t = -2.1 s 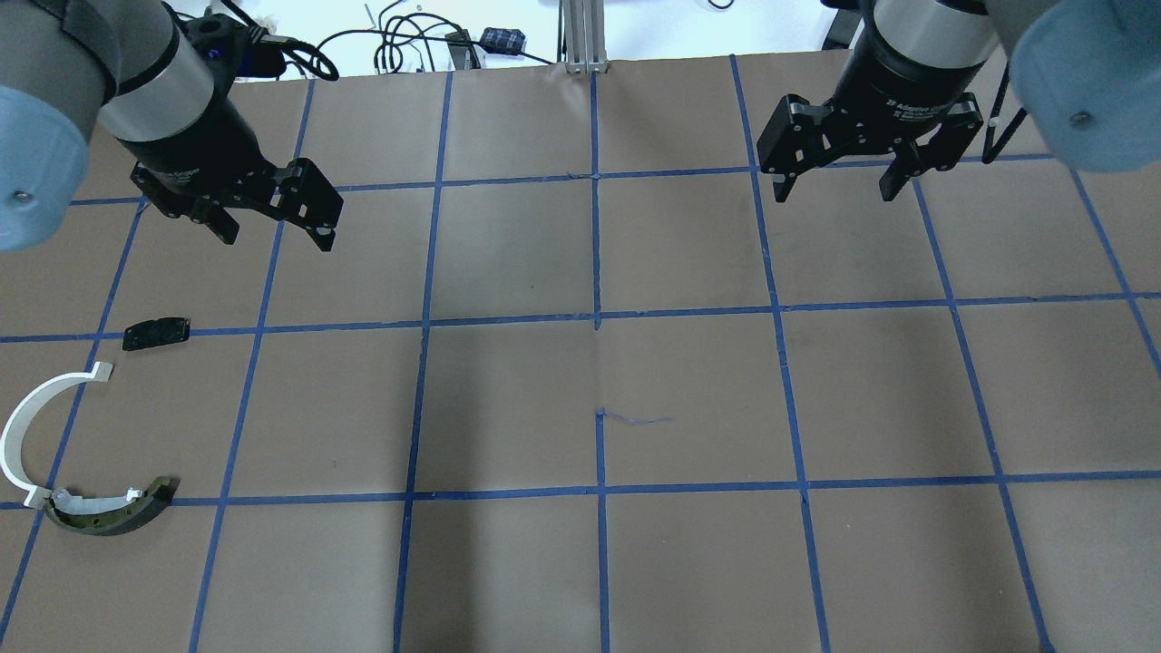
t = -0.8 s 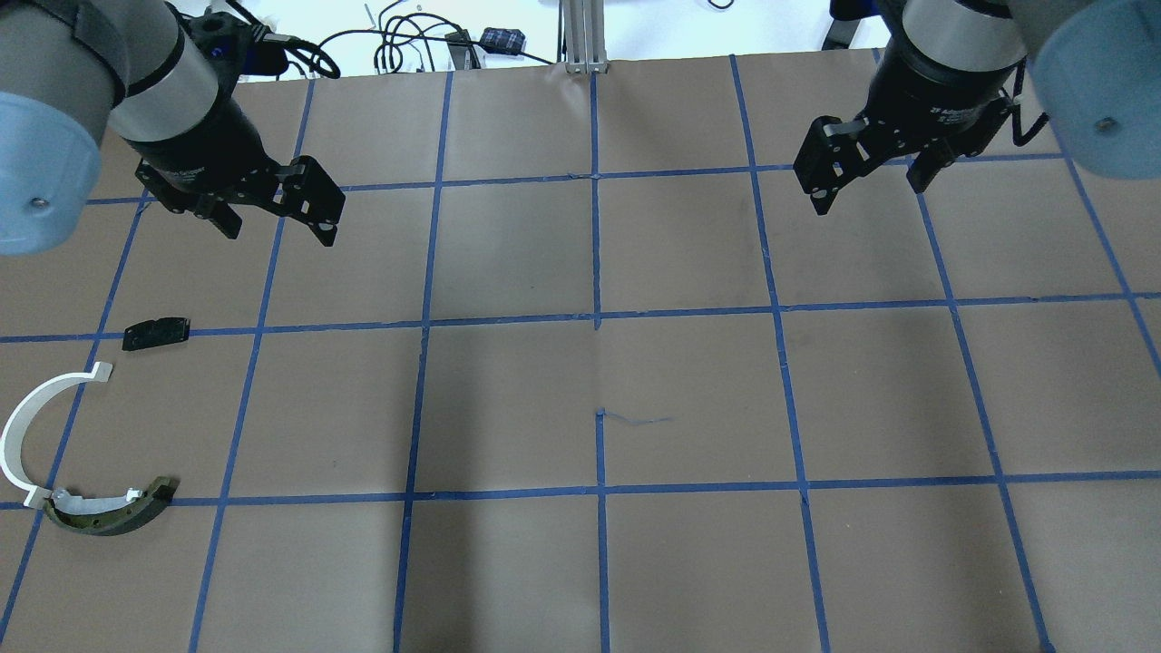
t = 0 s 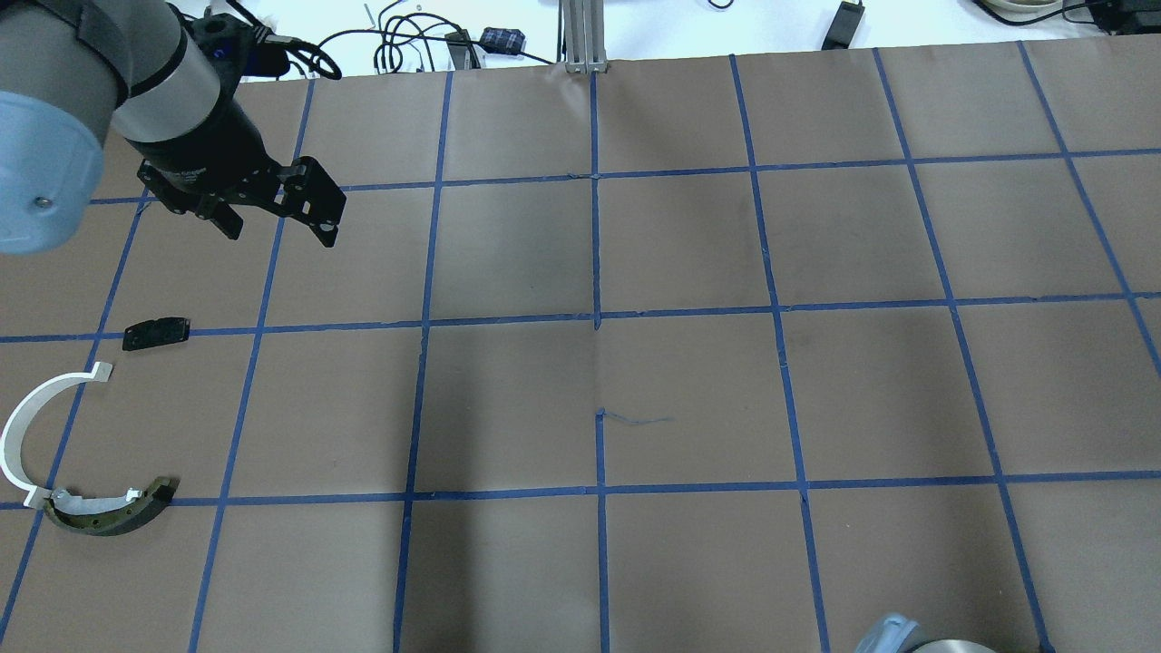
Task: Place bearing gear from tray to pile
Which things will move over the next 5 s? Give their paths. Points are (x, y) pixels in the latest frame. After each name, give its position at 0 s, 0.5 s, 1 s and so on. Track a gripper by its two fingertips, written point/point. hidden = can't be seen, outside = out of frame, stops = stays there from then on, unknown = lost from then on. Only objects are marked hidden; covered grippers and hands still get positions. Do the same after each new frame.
small black bearing gear: hidden hidden hidden hidden hidden hidden hidden hidden hidden (767, 245) (635, 264)
robot's left gripper: (257, 235)/(340, 241) (256, 236)/(339, 242) (256, 237)/(339, 242) (259, 237)/(341, 243) (260, 237)/(342, 242) (261, 236)/(343, 241) (261, 234)/(343, 239) (260, 226)/(343, 230) (251, 239)/(338, 238) (245, 261)/(335, 252) (244, 271)/(334, 262)
robot's right gripper: outside outside outside outside outside outside outside outside (1130, 274)/(1135, 264) (851, 255)/(861, 249) (639, 266)/(650, 263)

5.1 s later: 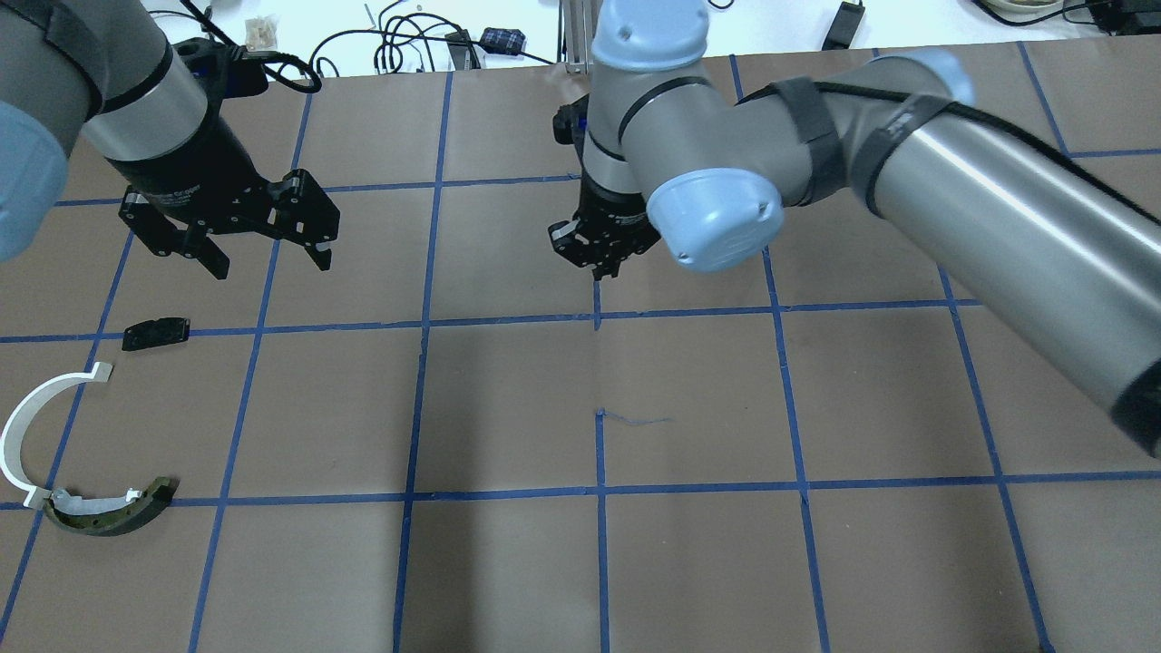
small black bearing gear: (604, 268) (563, 333) (559, 339) (559, 339) (559, 339) (559, 339) (559, 339) (559, 339) (559, 339) (559, 339) (528, 320)
robot's left gripper: (244, 272)/(334, 264) (243, 276)/(333, 268) (257, 286)/(344, 277) (369, 276)/(445, 272) (474, 282)/(541, 283) (523, 306)/(585, 311) (533, 321)/(592, 328) (536, 327)/(587, 333) (538, 333)/(586, 339) (552, 338)/(572, 340) (545, 327)/(561, 329)
robot's right gripper: (617, 273)/(628, 270) (565, 293)/(591, 288) (576, 257)/(647, 241) (751, 160)/(833, 137) (1069, 147)/outside outside outside outside outside outside outside

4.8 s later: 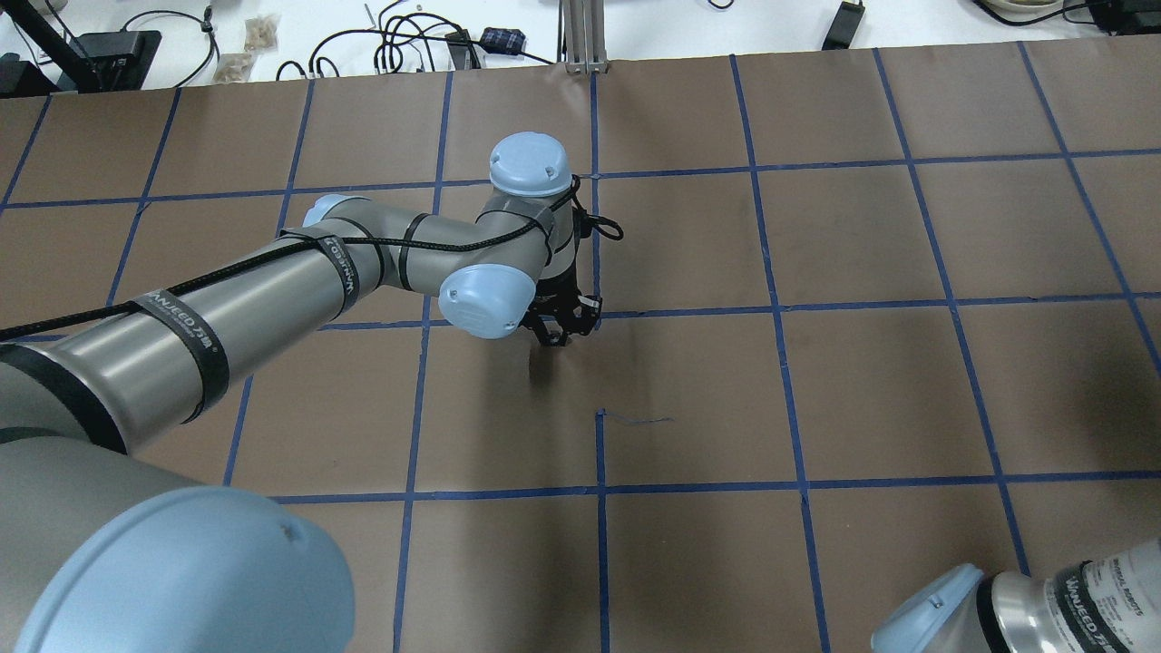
small black bearing gear: (559, 339) (481, 290) (289, 274) (176, 325) (85, 391) (95, 399) (113, 401) stops
small black bearing gear: hidden hidden hidden hidden hidden hidden hidden (997, 189) (779, 224) (606, 254) (582, 296)
robot's left gripper: (551, 336)/(570, 339) (487, 291)/(503, 292) (296, 266)/(312, 269) (131, 330)/(145, 333) (88, 394)/(100, 396) (124, 403)/(136, 403) (130, 398)/(142, 399) (118, 382)/(153, 385) (126, 311)/(181, 314) (163, 286)/(223, 284) (190, 279)/(252, 276)
robot's right gripper: outside outside outside outside outside outside outside (988, 183)/(1016, 178) (726, 220)/(748, 221) (601, 279)/(620, 277) (585, 301)/(602, 298)

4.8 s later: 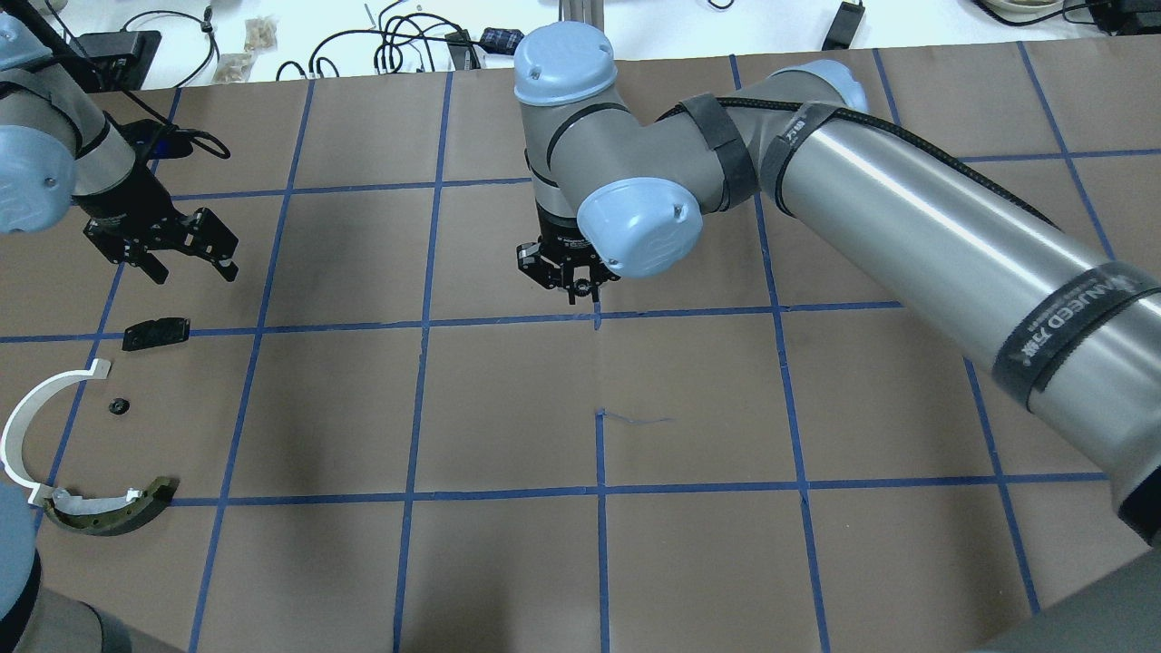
small black bearing gear: (582, 285) (581, 315) (564, 336) (550, 352) (550, 352) (550, 352) (550, 352) (550, 352) (549, 352) (527, 333) (432, 282)
robot's left gripper: (184, 279)/(246, 276) (207, 279)/(267, 277) (250, 263)/(311, 266) (354, 262)/(416, 262) (470, 303)/(533, 306) (521, 333)/(582, 339) (527, 338)/(587, 344) (535, 343)/(580, 348) (549, 347)/(566, 349) (539, 333)/(556, 334) (439, 282)/(454, 282)
robot's right gripper: (587, 299)/(604, 297) (584, 293)/(603, 290) (577, 251)/(651, 242) (690, 182)/(778, 171) (811, 175)/(913, 165) (820, 185)/(922, 178) (816, 165)/(918, 160) stops

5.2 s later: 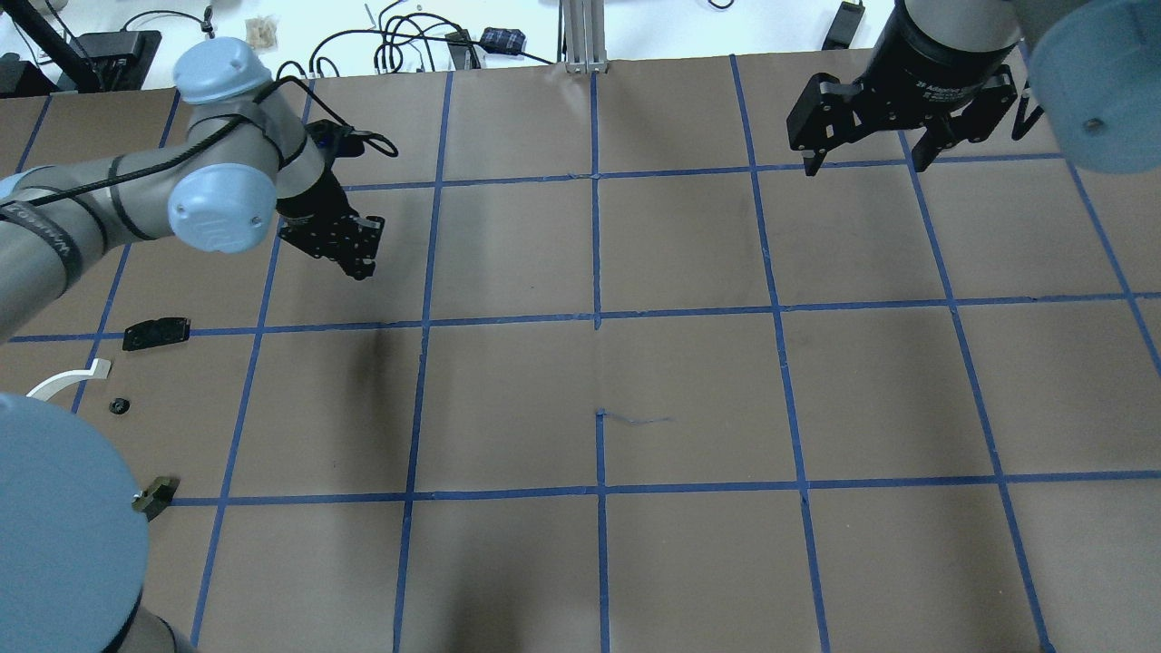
small black bearing gear: (361, 270) (207, 301) (113, 367) (121, 377) (128, 379) (131, 378) (132, 377) (136, 376) (145, 381) stops
robot's left gripper: (369, 271)/(384, 272) (208, 300)/(222, 302) (129, 367)/(142, 368) (136, 377)/(149, 378) (136, 380)/(150, 381) (106, 370)/(154, 372) (106, 373)/(155, 375) (113, 377)/(157, 377) (112, 375)/(157, 376) (105, 334)/(158, 337) (114, 255)/(180, 258)

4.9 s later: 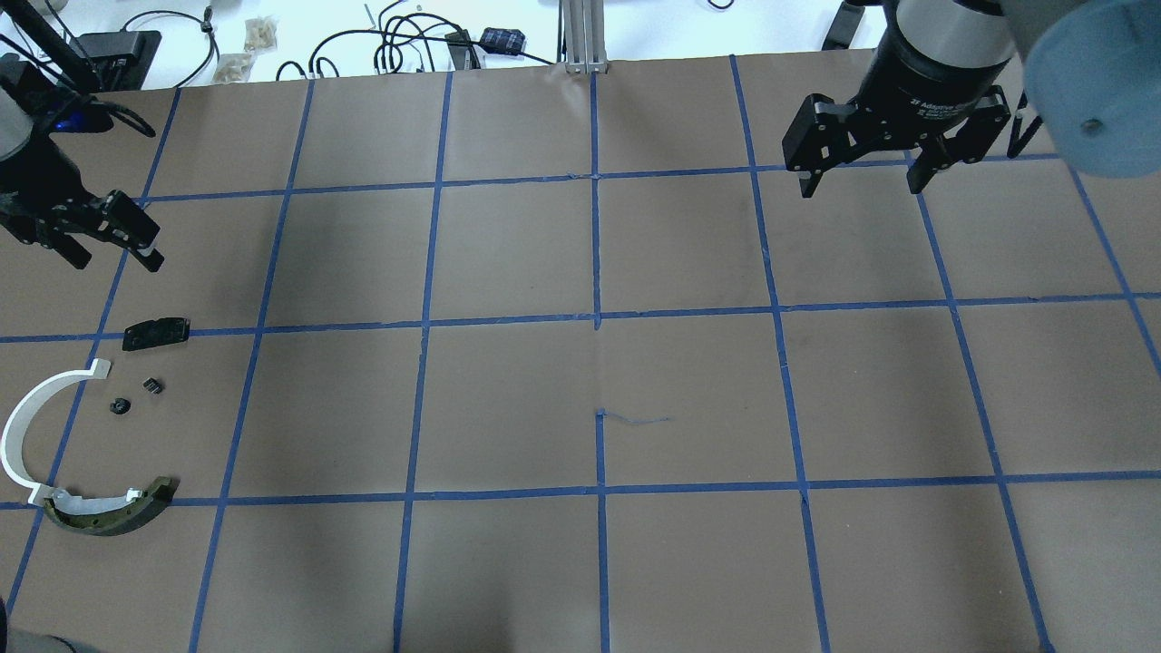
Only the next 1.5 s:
robot's left gripper: (111, 263)/(175, 266) (161, 207)/(238, 211) (226, 205)/(312, 208) (273, 233)/(357, 234)

